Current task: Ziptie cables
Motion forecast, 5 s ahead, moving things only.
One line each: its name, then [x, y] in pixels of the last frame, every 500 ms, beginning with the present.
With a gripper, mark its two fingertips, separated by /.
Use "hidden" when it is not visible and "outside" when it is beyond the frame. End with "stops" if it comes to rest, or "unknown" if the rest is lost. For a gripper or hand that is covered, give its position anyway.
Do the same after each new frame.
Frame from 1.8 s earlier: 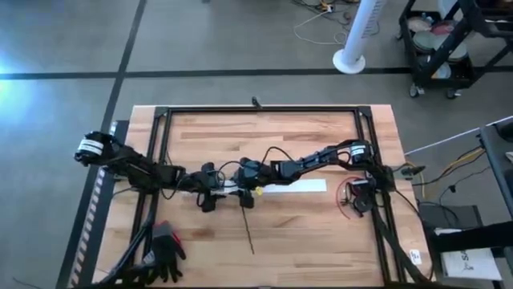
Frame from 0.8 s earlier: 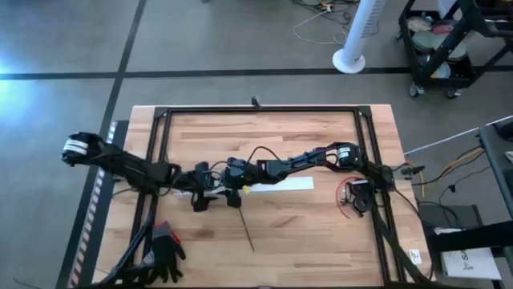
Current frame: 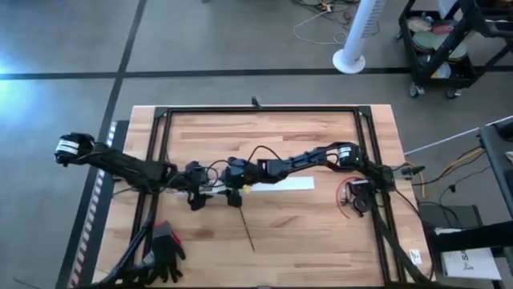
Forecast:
long black zip tie: [243, 218] [252, 217] [257, 220] [258, 218] stops
left gripper: [210, 184]/[212, 197] [217, 187]/[220, 197] [222, 189]/[224, 195] [222, 190]/[223, 194] [222, 190]/[223, 194] [222, 190]/[223, 193] [222, 190]/[223, 193] [222, 190]/[223, 194] [220, 189]/[222, 194] [213, 186]/[215, 196] [212, 186]/[213, 197]
right gripper: [221, 186]/[221, 192] [228, 186]/[228, 192] [226, 188]/[227, 193] [225, 187]/[226, 193] [225, 187]/[226, 192] [224, 186]/[225, 192] [224, 186]/[225, 192] [224, 186]/[225, 193] [223, 184]/[225, 197] [228, 183]/[233, 200] [237, 187]/[242, 204]

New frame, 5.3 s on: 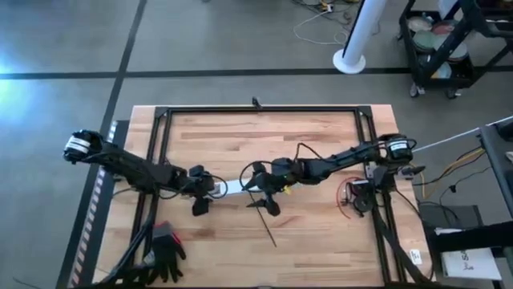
white cable duct: [268, 184] [287, 186] [297, 187] stops
long black zip tie: [261, 214] [279, 219] [289, 220] stops
black zip tie: [190, 177] [203, 177] [211, 177] stops
left gripper: [214, 188]/[215, 196] [232, 191]/[233, 195] [242, 192]/[243, 195] stops
right gripper: [241, 190]/[246, 206] [253, 183]/[257, 198] [258, 181]/[261, 195] stops

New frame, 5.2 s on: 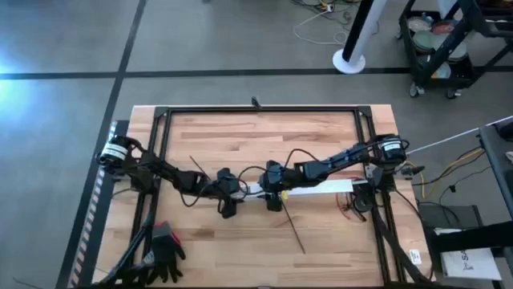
white cable duct: [297, 189] [295, 189] [293, 188] [294, 188] [292, 189] [289, 190] [287, 191] [287, 192] [287, 191] [284, 192] [280, 192]
long black zip tie: [290, 221] [289, 221] [290, 221] [291, 221] [292, 222] [295, 222] [297, 223] [298, 224] [299, 224] [301, 224] [304, 224]
left gripper: [243, 192]/[244, 196] [242, 192]/[243, 196] [242, 192]/[243, 196] [243, 192]/[243, 196] [244, 191]/[245, 198] [245, 188]/[247, 201] [242, 186]/[243, 202] [234, 185]/[235, 203] [235, 186]/[238, 204] stops
right gripper: [257, 185]/[258, 197] [254, 185]/[255, 197] [252, 185]/[254, 198] [253, 186]/[254, 199] [252, 187]/[252, 199] [249, 187]/[249, 199] [247, 188]/[248, 199] [247, 188]/[248, 200] [246, 187]/[247, 201] [243, 188]/[244, 202] [240, 188]/[241, 202]

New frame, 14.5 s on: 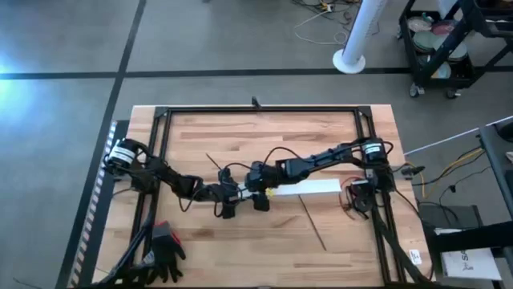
white cable duct: [287, 189] [288, 189] [273, 187] [258, 184] [248, 182] [248, 182] [248, 182] [247, 181] [244, 181] [239, 181] [236, 182]
long black zip tie: [310, 219] [310, 221] [297, 215] [284, 209] [276, 206] [276, 206] [276, 206] [276, 203] [273, 204] [267, 205] [262, 207]
black zip tie: [224, 173] [224, 173] [207, 175] [191, 178] [181, 179] [182, 180] [182, 180] [182, 180] [180, 180] [176, 177] [174, 175]
left gripper: [242, 193]/[243, 197] [243, 193]/[244, 197] [227, 192]/[228, 197] [211, 190]/[212, 196] [214, 180]/[216, 189] [243, 160]/[252, 172] [270, 161]/[278, 174] [273, 167]/[279, 179] stops
right gripper: [245, 185]/[247, 199] [246, 184]/[248, 198] [269, 182]/[270, 197] [292, 180]/[291, 195] [305, 177]/[306, 191] [305, 174]/[310, 183] [304, 172]/[311, 180] [300, 169]/[304, 179] [295, 169]/[300, 179] [291, 173]/[297, 181] [289, 175]/[294, 183]

